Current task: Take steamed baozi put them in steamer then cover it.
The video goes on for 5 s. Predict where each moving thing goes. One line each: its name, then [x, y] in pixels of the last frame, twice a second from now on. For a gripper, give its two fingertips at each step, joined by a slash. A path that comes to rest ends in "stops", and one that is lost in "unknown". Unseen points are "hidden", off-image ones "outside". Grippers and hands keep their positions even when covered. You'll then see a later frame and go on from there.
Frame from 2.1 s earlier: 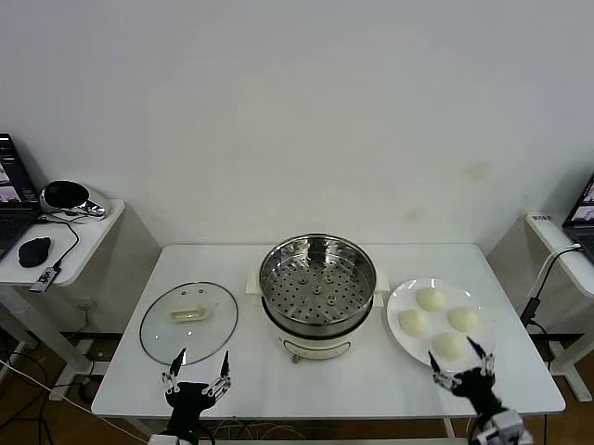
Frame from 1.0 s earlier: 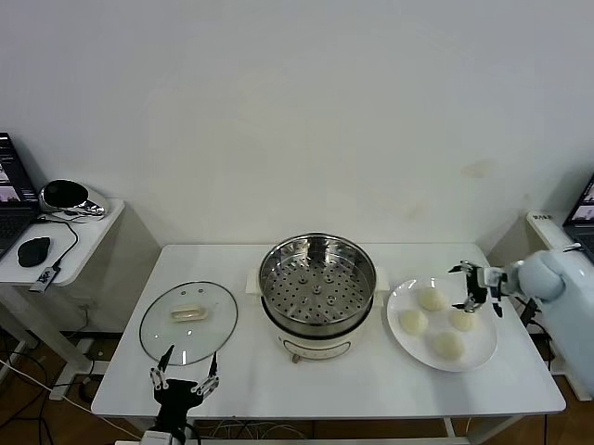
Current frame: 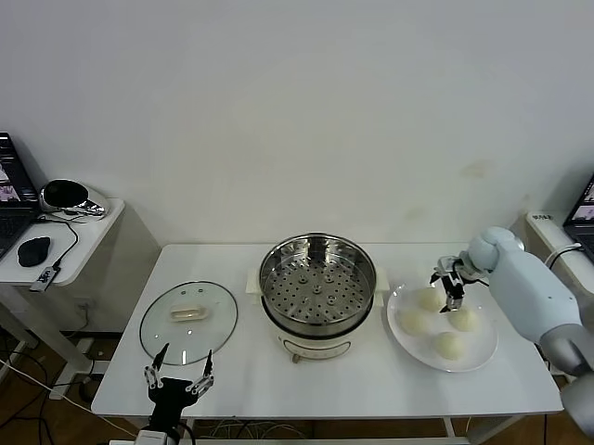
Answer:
white baozi: [432, 299] [429, 298] [417, 263] [403, 220] [331, 221] [316, 251] [315, 261] stops
robot's left gripper: [170, 341]/[212, 348] [170, 341]/[213, 348] [171, 339]/[213, 346] [167, 334]/[210, 340] [162, 334]/[204, 338] [158, 333]/[201, 337] [159, 333]/[202, 337] [158, 331]/[202, 335] [159, 328]/[203, 333] [156, 332]/[201, 337] [151, 334]/[196, 339]
robot's right gripper: [429, 287]/[437, 312] [429, 289]/[434, 307] [428, 254]/[434, 272] [374, 202]/[382, 223] [312, 225]/[328, 242] [305, 251]/[325, 262] [299, 256]/[328, 268] [318, 233]/[344, 254] [403, 237]/[420, 269] [435, 280]/[448, 312] [418, 301]/[430, 332]

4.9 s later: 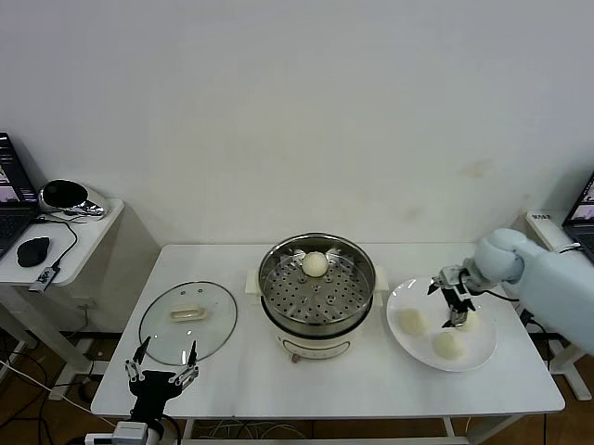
white baozi: [413, 322] [413, 322] [411, 319] [419, 294] [368, 274] [303, 257] [287, 279] [287, 283] stops
robot's right gripper: [422, 299]/[435, 330] [409, 304]/[420, 333] [407, 311]/[414, 331] [415, 276]/[421, 297] [352, 232]/[357, 255] [294, 254]/[298, 277] [284, 271]/[286, 295] [295, 255]/[297, 288] [381, 260]/[388, 294] [440, 301]/[451, 335] [450, 324]/[462, 357]

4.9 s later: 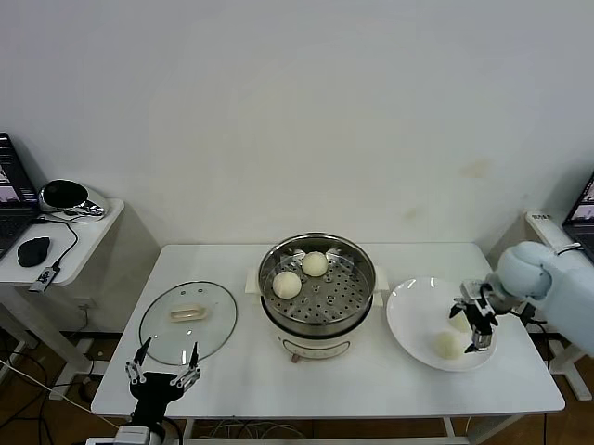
white baozi: [448, 346] [448, 344] [448, 342] [450, 315] [406, 258] [336, 266] [315, 294] [313, 307] stops
robot's left gripper: [153, 335]/[198, 340] [150, 336]/[196, 340] [150, 337]/[195, 341] [149, 331]/[195, 336] [147, 326]/[193, 331] [138, 328]/[185, 331] [136, 328]/[183, 330] [137, 328]/[184, 330] [141, 323]/[188, 326] [150, 322]/[196, 327] [148, 327]/[194, 332]
robot's right gripper: [451, 321]/[464, 354] [441, 327]/[453, 358] [443, 332]/[451, 353] [445, 302]/[453, 323] [393, 237]/[402, 259] [314, 263]/[331, 282] [302, 296]/[324, 308] [297, 298]/[330, 312] [347, 255]/[372, 284] [444, 264]/[455, 299] [473, 293]/[482, 325]

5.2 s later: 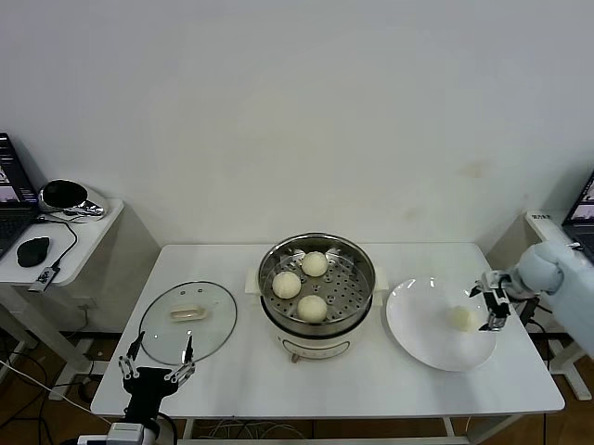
white baozi: [463, 319] [463, 318] [464, 312] [458, 287] [414, 255] [358, 258] [342, 277] [343, 285] stops
robot's left gripper: [146, 329]/[193, 334] [146, 329]/[192, 334] [145, 330]/[191, 334] [148, 326]/[194, 331] [150, 324]/[196, 329] [146, 326]/[192, 330] [145, 325]/[191, 329] [145, 324]/[191, 328] [150, 325]/[196, 328] [147, 324]/[192, 328] [155, 311]/[184, 329]
robot's right gripper: [468, 298]/[476, 329] [460, 300]/[465, 328] [465, 306]/[468, 326] [465, 275]/[468, 295] [407, 233]/[409, 255] [349, 248]/[350, 270] [344, 270]/[345, 292] [342, 253]/[341, 286] [341, 225]/[328, 258] [393, 229]/[362, 251] [493, 306]/[453, 311]

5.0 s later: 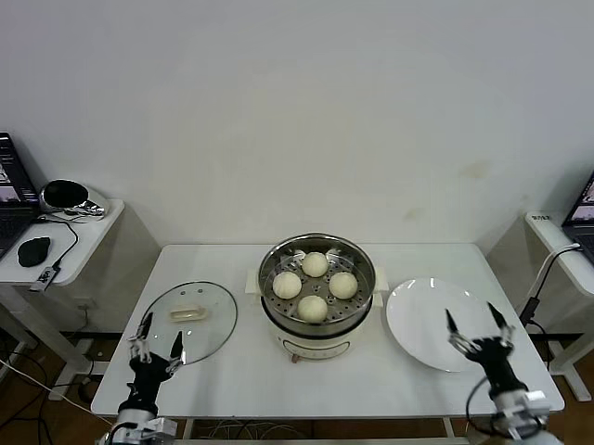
glass lid with cream handle: [188, 323] [188, 323] [188, 323] [188, 323] [182, 322] [171, 311] [202, 295] [243, 280] [294, 273] [319, 273] [316, 277]
robot's left gripper: [155, 311]/[184, 329] [172, 298]/[184, 320] [179, 289]/[186, 311] [181, 279]/[188, 301] [184, 288]/[187, 297] [172, 281]/[173, 283] [165, 244]/[166, 247] [225, 232]/[227, 235] [299, 234]/[300, 237] [323, 236]/[323, 238] [319, 241]/[318, 244]
robot's right gripper: [493, 306]/[453, 311] [535, 332]/[490, 329] [541, 341]/[496, 336] [533, 345]/[488, 341] [524, 345]/[480, 342] [516, 342]/[473, 340] [504, 341]/[461, 341] [498, 341]/[455, 342] [496, 345]/[452, 347] [490, 346]/[448, 349] [487, 347]/[445, 351]

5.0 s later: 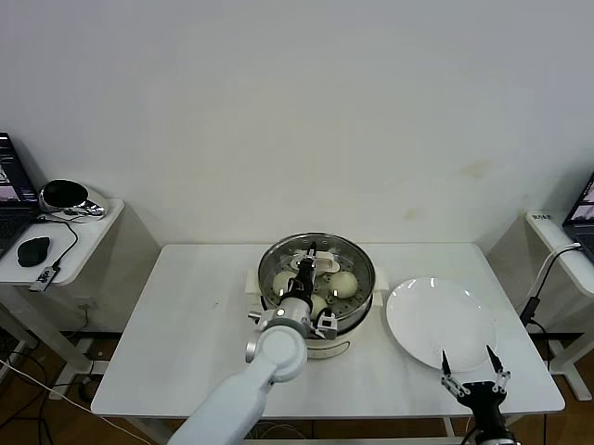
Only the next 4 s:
robot's left gripper: [319, 241]/[318, 244] [315, 240]/[315, 242] [316, 242]/[316, 244] [320, 239]/[320, 248] [313, 236]/[317, 261] [251, 265]/[280, 291] [187, 326]/[230, 334] [163, 363]/[206, 365] unknown
robot's right gripper: [487, 347]/[445, 351] [481, 349]/[440, 353] [477, 349]/[436, 355] [474, 350]/[434, 355] [472, 351]/[431, 357] [465, 351]/[425, 358] [450, 358]/[412, 367] [433, 366]/[396, 377] unknown

